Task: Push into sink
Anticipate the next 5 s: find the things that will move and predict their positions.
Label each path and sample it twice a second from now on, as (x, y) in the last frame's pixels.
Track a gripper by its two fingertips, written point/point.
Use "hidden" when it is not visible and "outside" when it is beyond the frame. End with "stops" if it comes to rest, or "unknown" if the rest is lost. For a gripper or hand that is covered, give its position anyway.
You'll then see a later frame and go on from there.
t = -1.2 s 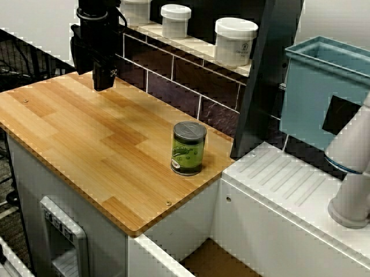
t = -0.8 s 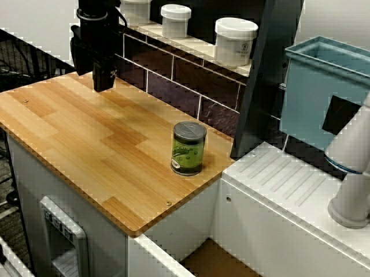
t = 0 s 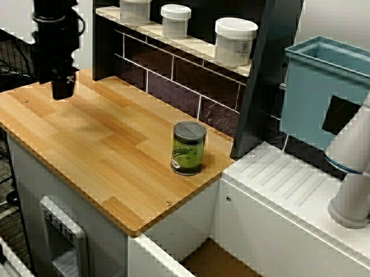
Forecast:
green tin can: (188, 149) (188, 149) (188, 149) (188, 149) (188, 149) (188, 149) (188, 149) (192, 151) (202, 158) (215, 169) (219, 217)
black robot gripper: (43, 81)/(62, 98) (59, 85)/(79, 97) (82, 85)/(101, 99) (105, 86)/(124, 100) (127, 87)/(146, 102) (137, 95)/(156, 112) (147, 105)/(165, 124) (157, 116)/(174, 135) (167, 122)/(183, 142) (174, 129)/(190, 151) (179, 139)/(196, 162)

